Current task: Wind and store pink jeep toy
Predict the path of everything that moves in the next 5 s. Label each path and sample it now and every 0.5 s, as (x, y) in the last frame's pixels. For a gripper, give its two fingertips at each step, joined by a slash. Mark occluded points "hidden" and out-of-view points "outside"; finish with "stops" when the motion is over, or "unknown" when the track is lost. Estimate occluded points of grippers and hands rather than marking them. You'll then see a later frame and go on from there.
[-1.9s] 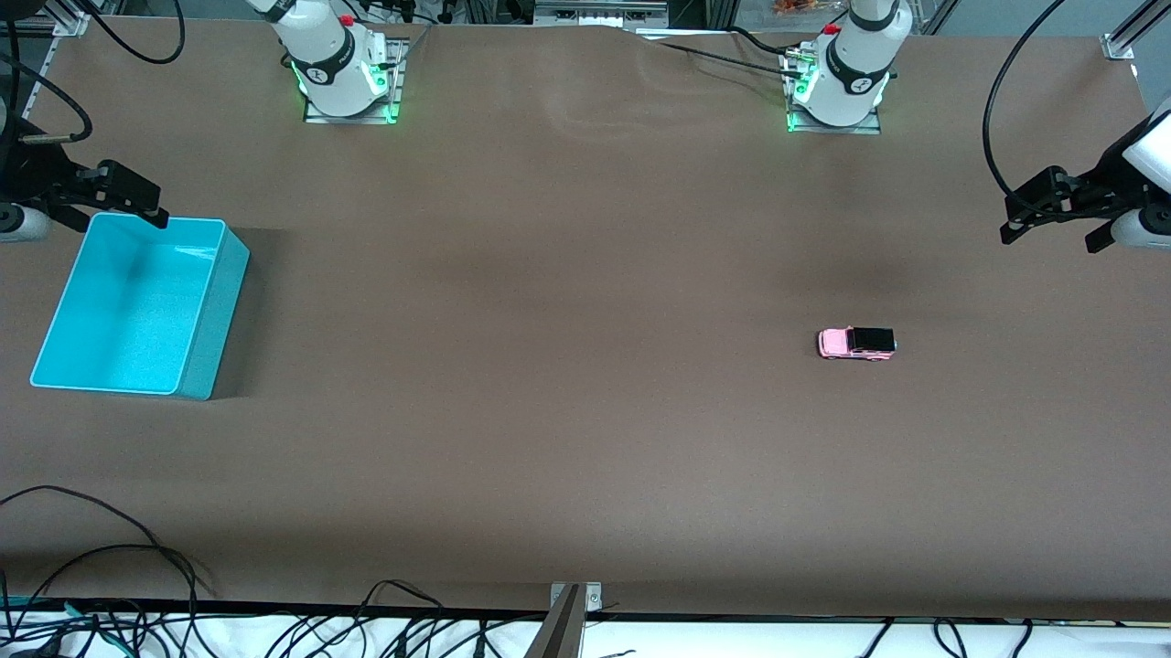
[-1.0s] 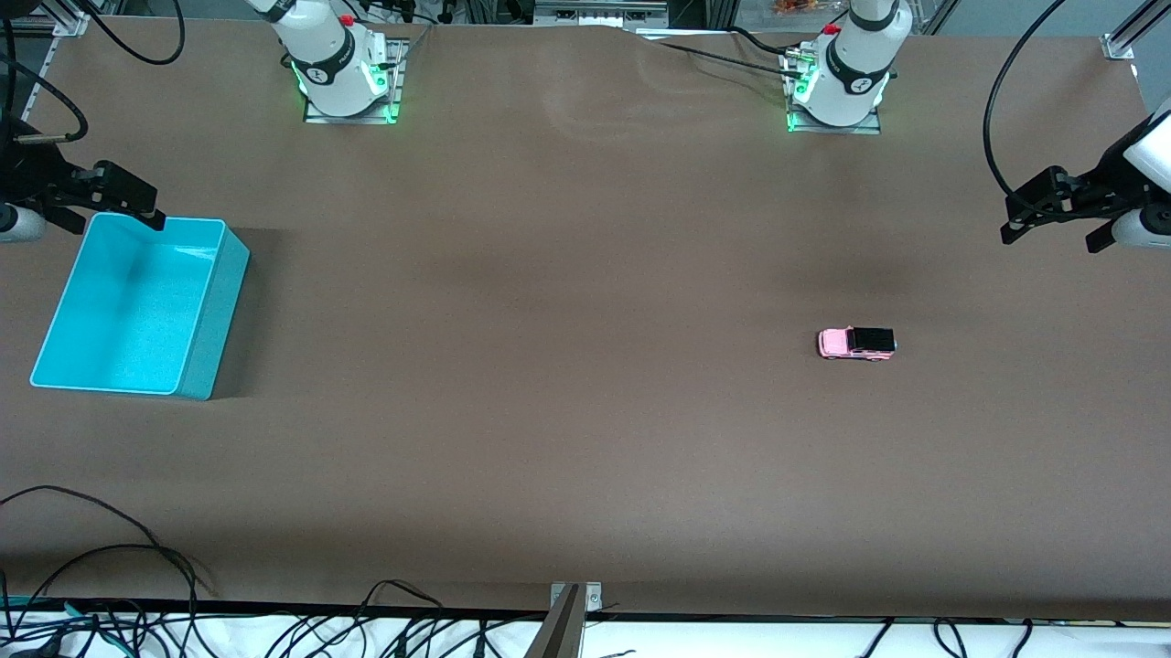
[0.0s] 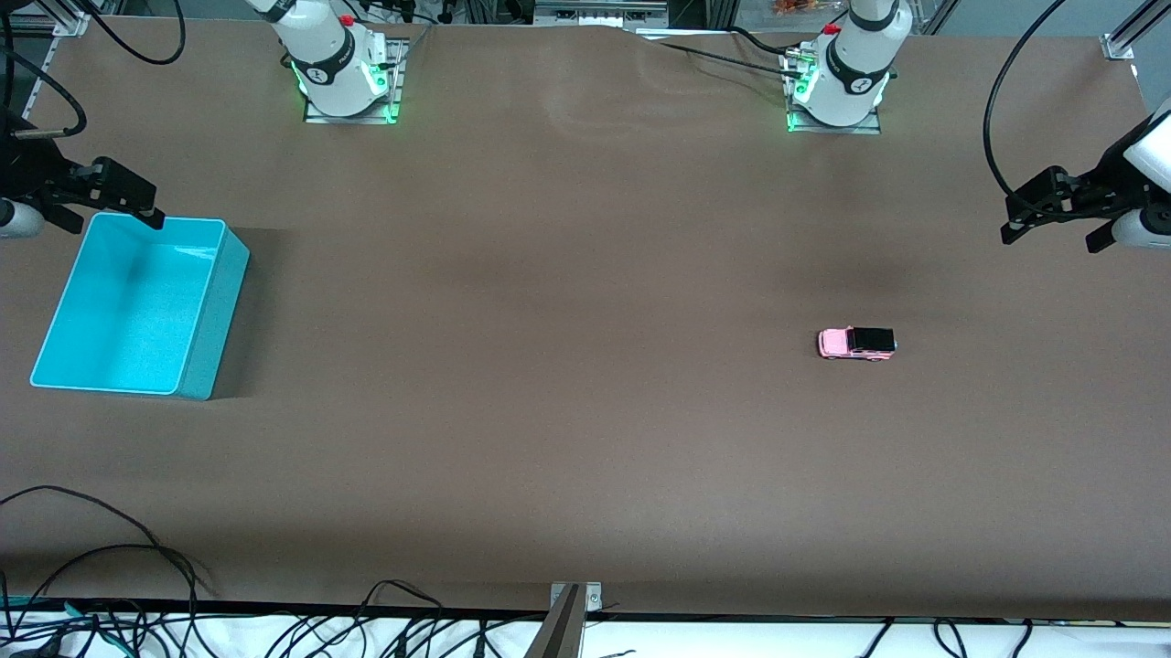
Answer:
robot's left gripper: (1008, 236)/(1086, 243) (1008, 236)/(1086, 243) (1008, 236)/(1086, 244) (1009, 236)/(1088, 243) (1010, 235)/(1089, 243) (1019, 234)/(1100, 242) (1020, 231)/(1100, 239) (1007, 238)/(1084, 245) (962, 251)/(1031, 275) (948, 262)/(1003, 303) (934, 284)/(970, 337)

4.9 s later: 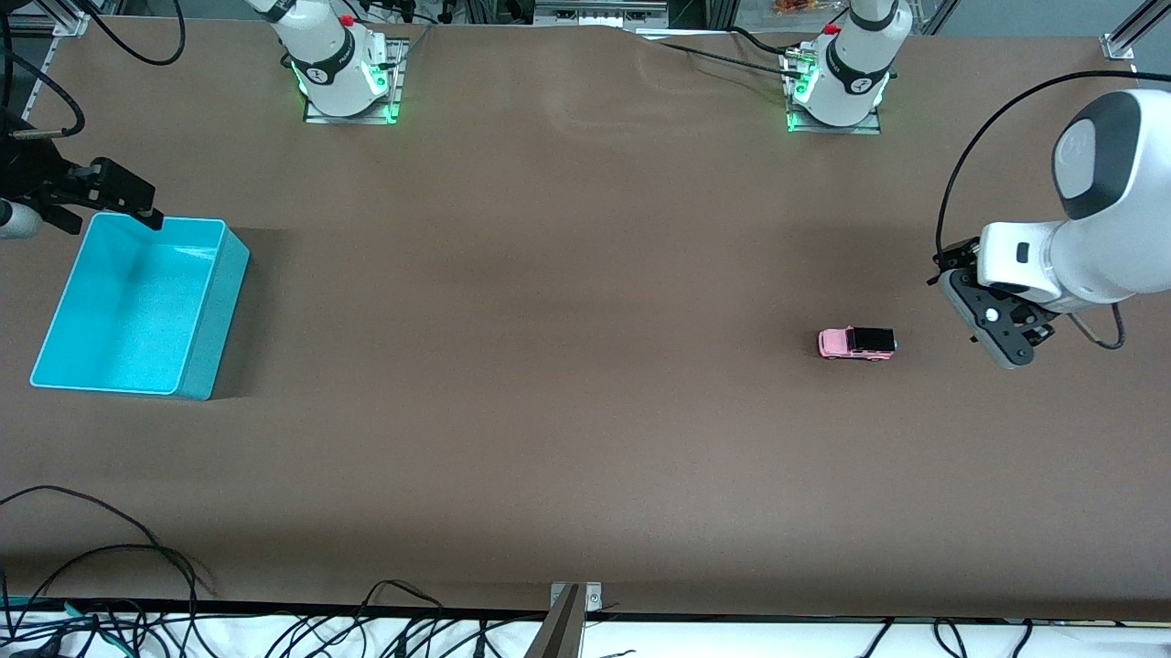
pink toy jeep: (856, 342) (856, 342) (856, 342) (856, 342) (859, 342) (862, 343) (865, 344) (902, 345) (939, 346) (968, 347) (968, 347)
robot's left gripper: (937, 281)/(977, 333) (920, 290)/(940, 344) (884, 305)/(892, 354) (869, 321)/(873, 368) (867, 325)/(869, 366) (865, 332)/(866, 357) (875, 333)/(875, 358) (929, 334)/(931, 359) (966, 335)/(968, 360) (981, 335)/(983, 360) (993, 336)/(996, 361)

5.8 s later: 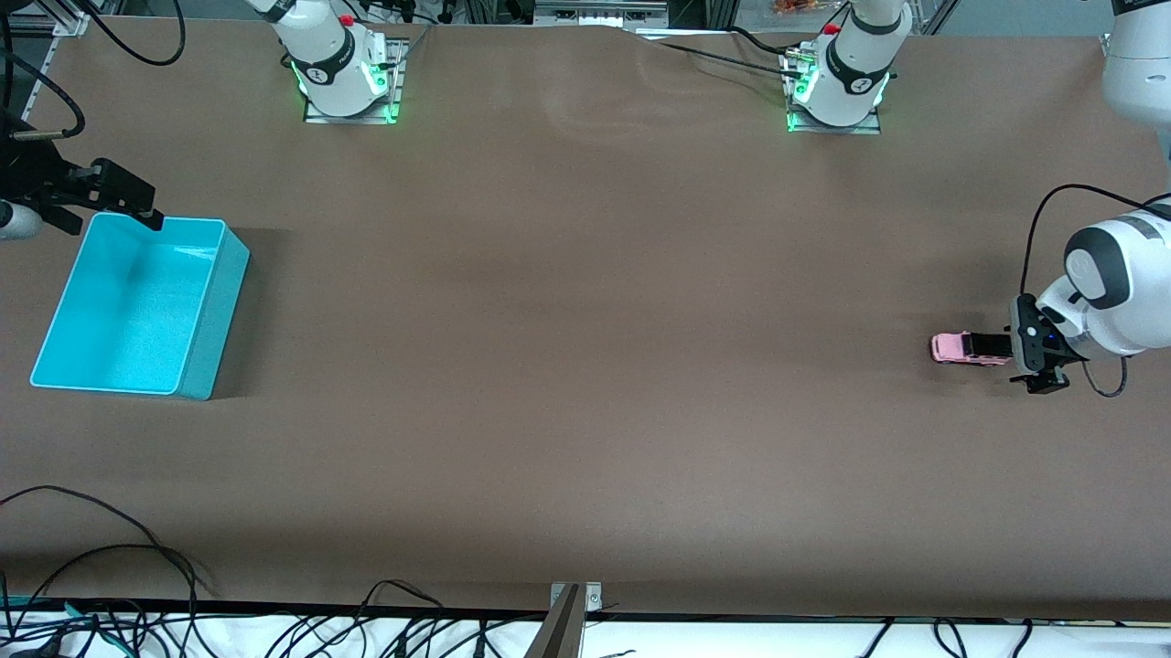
pink toy jeep: (968, 347) (857, 340) (747, 333) (623, 324) (443, 307) (314, 294) (271, 289) stops
robot's left gripper: (1012, 332)/(1018, 378) (1026, 329)/(1031, 378) (1027, 318)/(1040, 373) (1004, 313)/(1027, 370) (961, 295)/(996, 351) (943, 281)/(982, 336) (935, 271)/(986, 319) (979, 273)/(1045, 313) (987, 241)/(1061, 258) (975, 206)/(1046, 212) (984, 210)/(1056, 214)
robot's right gripper: (83, 228)/(157, 223) (83, 228)/(157, 223) (84, 227)/(157, 222) (84, 227)/(157, 222) (84, 226)/(157, 222) (85, 226)/(157, 222) (85, 226)/(158, 222) (85, 227)/(158, 223) (95, 219)/(166, 218) (94, 218)/(163, 218) (141, 254)/(204, 255)

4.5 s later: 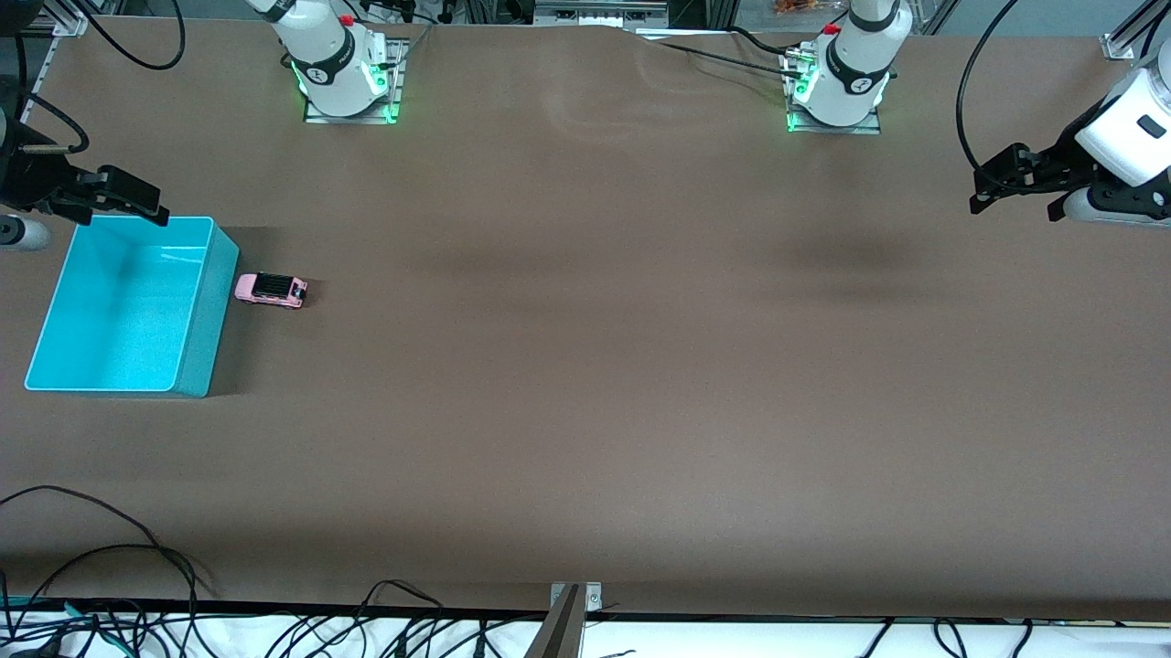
pink toy jeep: (271, 289) (271, 289) (271, 289) (271, 289) (271, 289) (271, 289) (274, 294) (280, 303) (265, 305) (173, 292) (155, 277)
robot's left gripper: (975, 206)/(1047, 212) (983, 210)/(1054, 213) (995, 216)/(1068, 219) stops
robot's right gripper: (93, 218)/(163, 218) (134, 251)/(198, 251) (213, 266)/(265, 269) (253, 258)/(290, 282) (265, 264)/(281, 302) (263, 268)/(271, 307) (270, 276)/(275, 310) (282, 289)/(286, 310) (266, 290)/(277, 312) (165, 278)/(191, 294) (98, 259)/(129, 267)

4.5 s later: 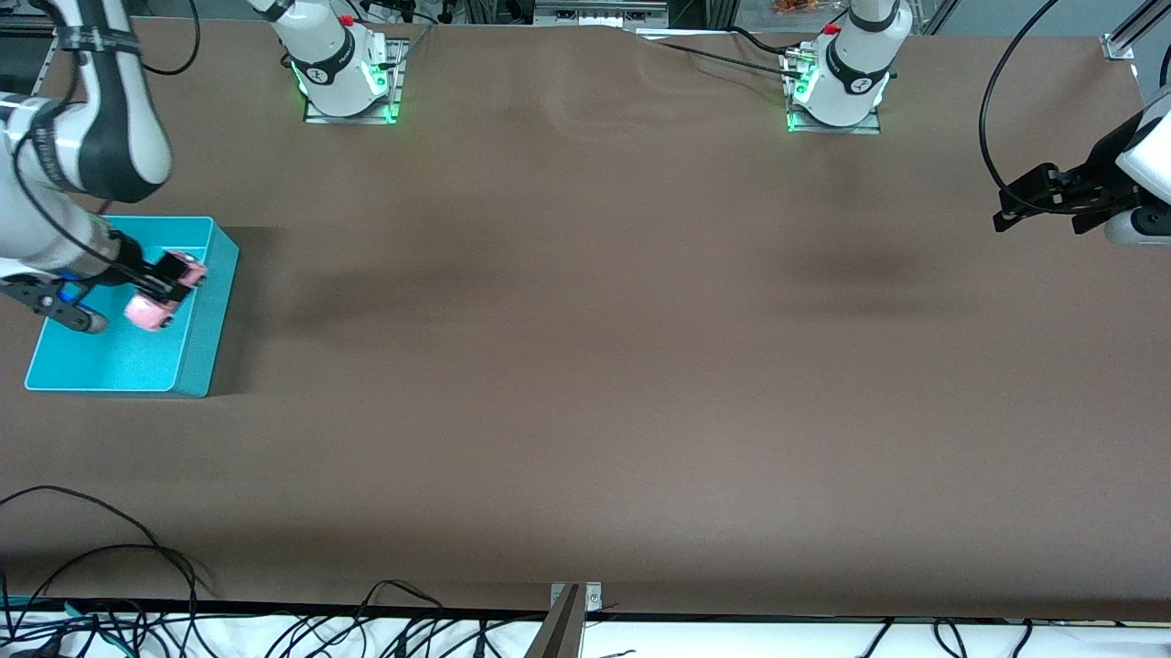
pink toy jeep: (167, 291) (154, 276) (145, 267) (144, 275) stops
robot's right gripper: (156, 276)/(182, 292) (99, 260)/(130, 267) (131, 255)/(160, 261) (134, 263)/(169, 270) (104, 255)/(160, 267) (95, 243)/(152, 260) (91, 212)/(152, 229) (98, 200)/(165, 208) (105, 194)/(177, 194) stops

